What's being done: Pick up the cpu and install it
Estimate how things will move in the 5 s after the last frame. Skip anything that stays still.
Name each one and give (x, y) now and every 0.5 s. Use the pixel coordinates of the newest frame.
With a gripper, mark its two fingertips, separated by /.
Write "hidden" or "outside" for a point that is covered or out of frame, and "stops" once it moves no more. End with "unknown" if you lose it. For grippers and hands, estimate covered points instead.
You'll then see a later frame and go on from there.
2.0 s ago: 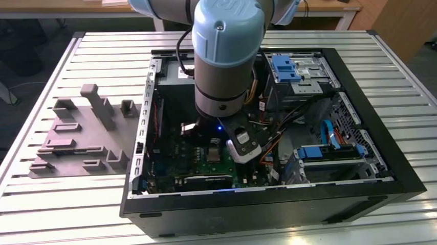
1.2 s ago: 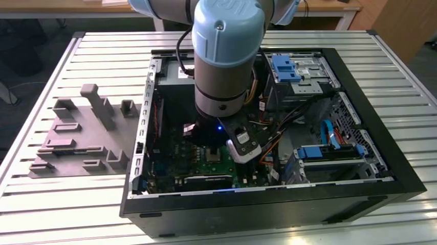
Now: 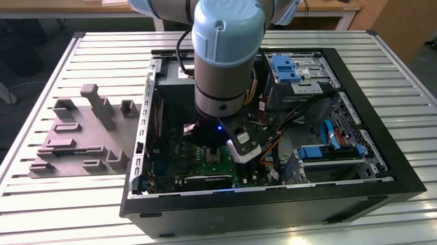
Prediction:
gripper: (216, 152)/(216, 152) (216, 152)/(216, 152) (216, 149)/(216, 149) (216, 147)/(216, 147) (216, 147)/(216, 147) (216, 147)/(215, 147) (216, 147)/(216, 148) (220, 146)/(220, 146) (225, 142)/(225, 142) stops

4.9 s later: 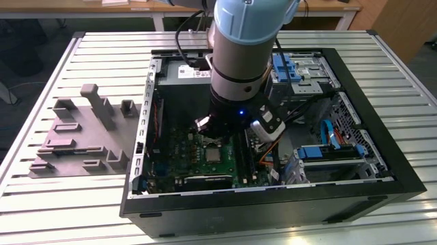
gripper: (227, 143)/(227, 143) (230, 142)/(229, 142) (230, 141)/(229, 142) (230, 142)/(230, 142) (230, 142)/(230, 142) (231, 142)/(230, 142) (232, 142)/(232, 142) (233, 142)/(233, 142) (234, 141)/(234, 142) stops

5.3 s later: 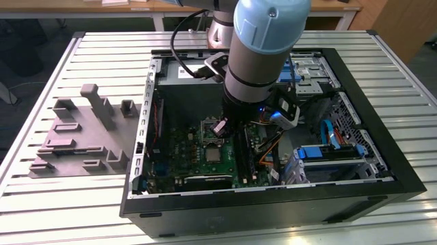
gripper: (235, 136)/(235, 136) (235, 135)/(235, 136) (235, 136)/(235, 136) (235, 136)/(235, 136) (235, 136)/(235, 136) (235, 131)/(234, 131) (234, 129)/(234, 129) (234, 127)/(234, 127) stops

